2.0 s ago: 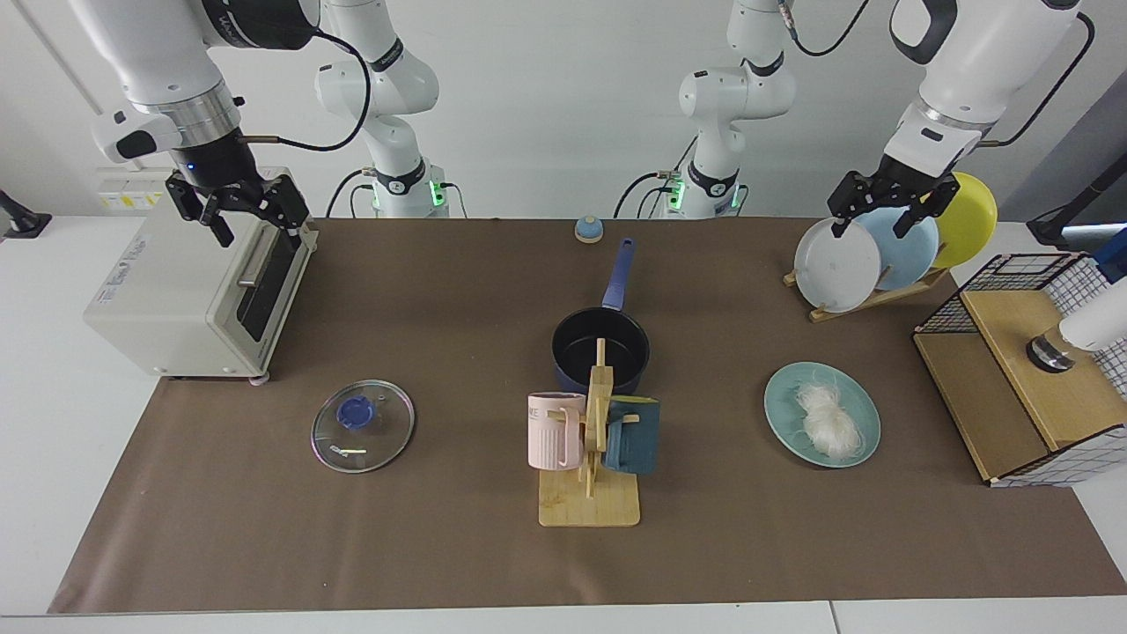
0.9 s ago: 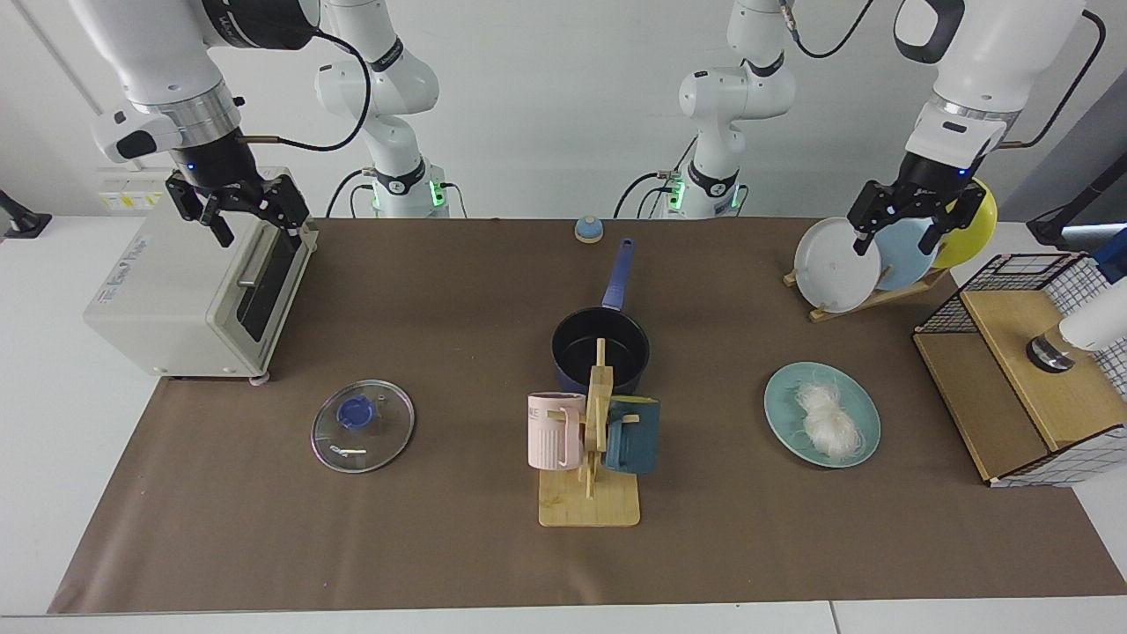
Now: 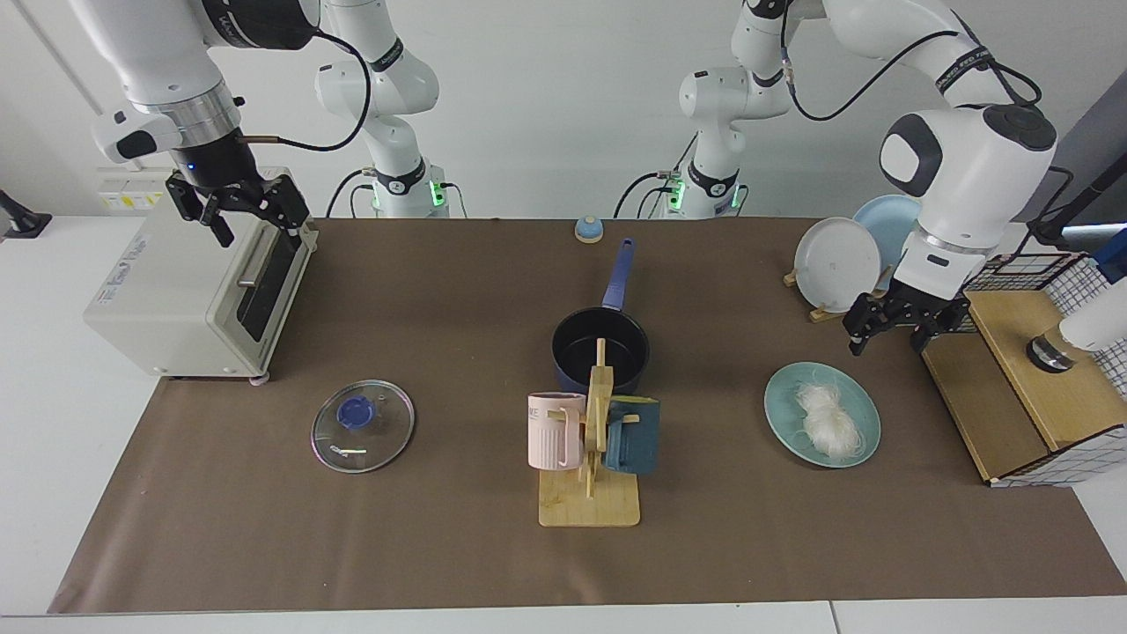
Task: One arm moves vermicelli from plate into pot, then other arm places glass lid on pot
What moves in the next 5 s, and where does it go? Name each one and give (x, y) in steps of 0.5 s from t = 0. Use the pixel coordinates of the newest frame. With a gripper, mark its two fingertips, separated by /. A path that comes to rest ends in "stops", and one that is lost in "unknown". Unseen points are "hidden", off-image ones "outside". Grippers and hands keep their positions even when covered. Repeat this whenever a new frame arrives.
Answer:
white vermicelli bundle: (828, 421) (828, 421) (828, 421) (828, 422) (822, 414) (792, 357) (674, 317) (620, 333) (600, 358) stops
robot's left gripper: (857, 351)/(914, 348) (829, 394)/(879, 388) (811, 426)/(857, 418) (806, 440)/(851, 430) (805, 428)/(828, 423) (783, 370)/(805, 366) (646, 306)/(669, 304) (597, 332)/(619, 332) (585, 357)/(605, 357) (584, 360)/(603, 360) (592, 352)/(639, 351)
robot's right gripper: (233, 245)/(296, 249) (233, 245)/(296, 249) (233, 245)/(296, 249) (233, 245)/(296, 249) (223, 248)/(287, 253) (231, 283)/(296, 285) (277, 363)/(338, 364) (304, 427)/(361, 428) (329, 433)/(382, 433) (332, 421)/(384, 420) (331, 415)/(383, 413)

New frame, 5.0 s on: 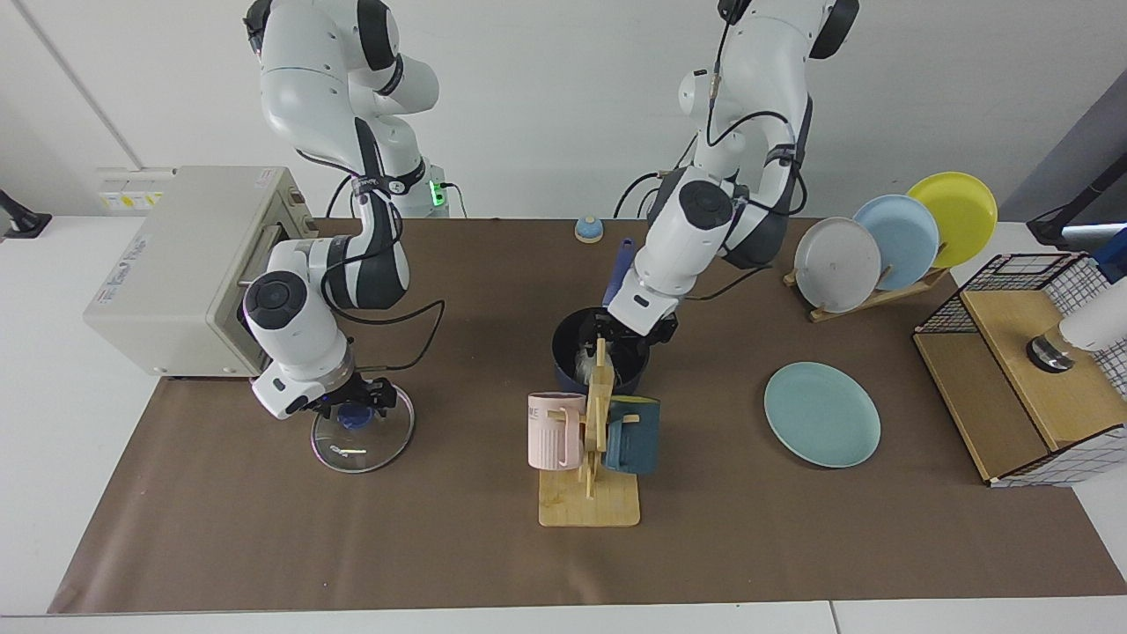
glass lid with blue knob: (363, 426) (363, 426) (360, 425) (353, 426) (386, 389) (466, 346) (530, 328) (577, 340) (598, 346) stops
robot's left gripper: (594, 351)/(641, 349) (726, 297)/(780, 294) (843, 252)/(898, 250) (836, 249)/(891, 248) stops
robot's right gripper: (331, 415)/(383, 413) (330, 415)/(382, 413) (341, 418)/(375, 417) (343, 421)/(368, 420) (371, 384)/(397, 384) (459, 333)/(483, 336) (521, 318)/(544, 324) (570, 332)/(592, 340) (591, 338)/(612, 347) stops

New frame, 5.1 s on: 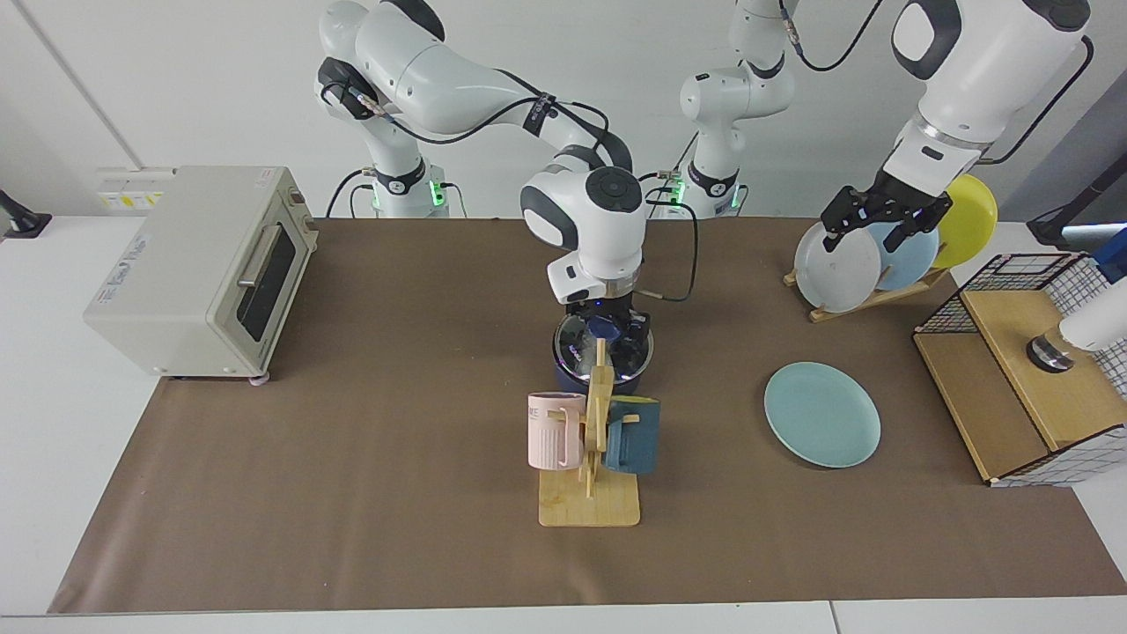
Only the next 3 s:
robot's right gripper: (596, 335)/(616, 343) (594, 336)/(614, 345) (585, 331)/(621, 347) (563, 304)/(612, 322) (473, 312)/(530, 323) (330, 318)/(392, 324) (263, 258)/(331, 261)

